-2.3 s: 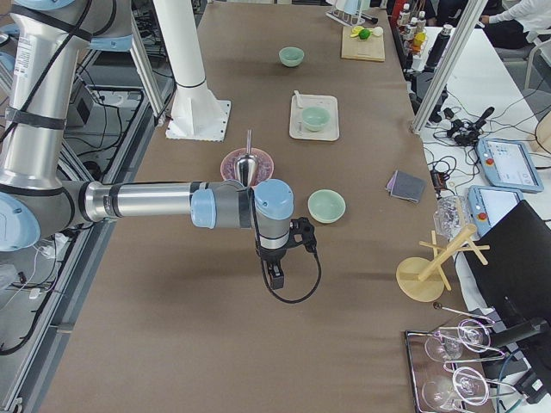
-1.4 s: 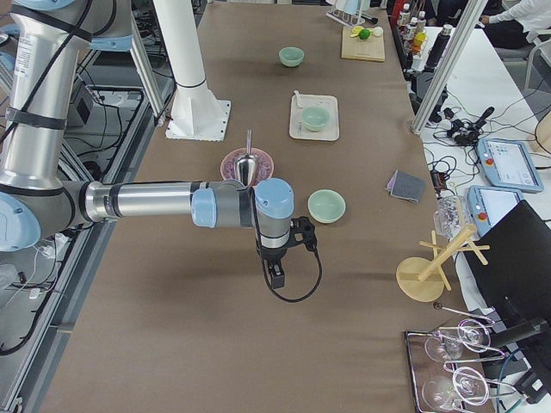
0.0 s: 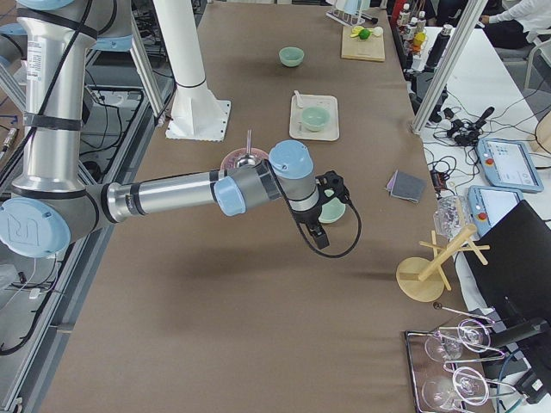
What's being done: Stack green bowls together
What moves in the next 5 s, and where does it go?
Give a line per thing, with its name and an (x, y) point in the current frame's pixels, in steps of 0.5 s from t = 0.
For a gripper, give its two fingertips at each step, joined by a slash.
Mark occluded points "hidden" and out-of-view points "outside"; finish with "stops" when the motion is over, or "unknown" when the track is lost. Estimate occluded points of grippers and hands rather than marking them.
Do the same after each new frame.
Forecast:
light green bowl: (291, 57) (291, 57) (291, 57) (291, 57) (291, 57) (291, 57) (291, 57) (291, 57) (292, 57) (298, 62) (304, 66)
robot's left gripper: outside outside/(313, 3) (313, 19)/(310, 25) (306, 36)/(303, 43) (300, 45)/(296, 50) (296, 48)/(293, 52) (292, 48)/(290, 51) (291, 48)/(289, 50) (291, 49)/(290, 50) (292, 49)/(292, 49) (303, 48)/(302, 48)
robot's right gripper: (307, 221)/(321, 245) (313, 196)/(326, 220) (319, 181)/(326, 203) stops

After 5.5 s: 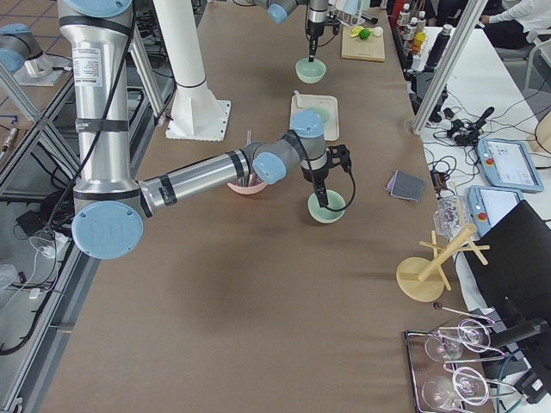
light green bowl: (311, 71) (312, 84) (313, 98) (314, 107) (316, 110) (316, 112) (317, 113) stops
robot's left gripper: (309, 62)/(309, 63) (308, 83)/(308, 83) (308, 94)/(308, 94) (310, 98)/(310, 98) (311, 100)/(311, 101) (312, 102)/(312, 102) (313, 104)/(313, 104) stops

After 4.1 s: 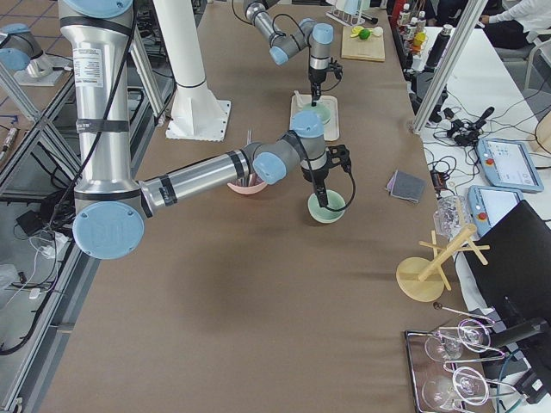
robot's left gripper: (311, 105)/(311, 106) (311, 106)/(312, 106) (313, 106)/(313, 107) (316, 100)/(316, 108) (316, 78)/(316, 87) (326, 36)/(322, 45) outside/(321, 5) outside outside stops
robot's right gripper: (317, 184)/(323, 205) (317, 184)/(323, 205) (317, 184)/(324, 205) (318, 184)/(324, 205) (318, 185)/(324, 206) (317, 188)/(323, 209) (316, 194)/(321, 215) (316, 199)/(320, 219) (317, 208)/(319, 226) (318, 210)/(319, 225) (320, 213)/(320, 221)

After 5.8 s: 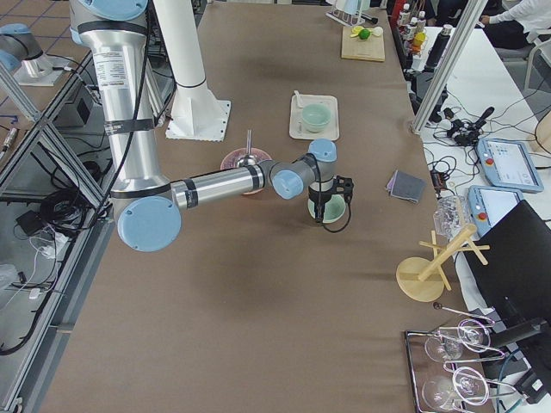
light green bowl: (326, 206) (326, 206) (326, 207) (326, 207) (326, 207) (324, 205) (321, 190) (321, 160) (321, 129) (320, 113) (319, 110)
robot's right gripper: (319, 216)/(319, 222) (319, 217)/(318, 223) (319, 217)/(318, 222) (319, 215)/(319, 222) (318, 218)/(318, 225) (319, 217)/(318, 221) (324, 207)/(323, 208) (333, 172)/(333, 173) (325, 137)/(325, 138) (314, 119)/(314, 120) (312, 112)/(312, 113)

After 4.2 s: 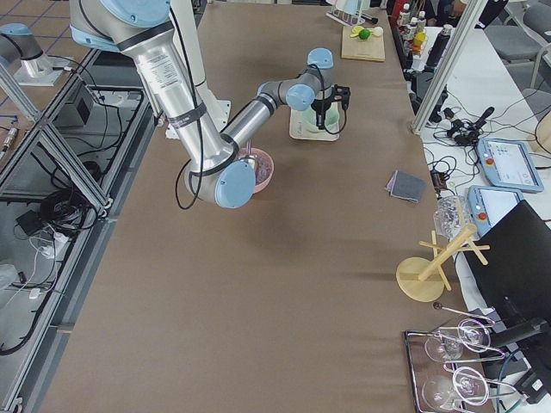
robot's right gripper: (320, 127)/(320, 128) (311, 115)/(311, 116) (314, 112)/(314, 113) (315, 115)/(315, 116) (314, 117)/(314, 118) (314, 118)/(314, 119) (315, 119)/(314, 119) (315, 119)/(314, 120) (314, 121)/(314, 122) (315, 120)/(314, 122) (319, 111)/(317, 124)

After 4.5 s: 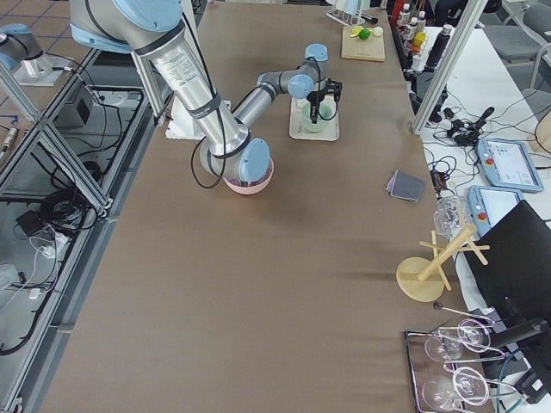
robot's right gripper: (315, 120)/(314, 122) (319, 111)/(317, 124) (337, 120)/(337, 137) (357, 161)/(364, 180) (334, 234)/(342, 258) (302, 266)/(307, 294) (301, 264)/(305, 291) stops

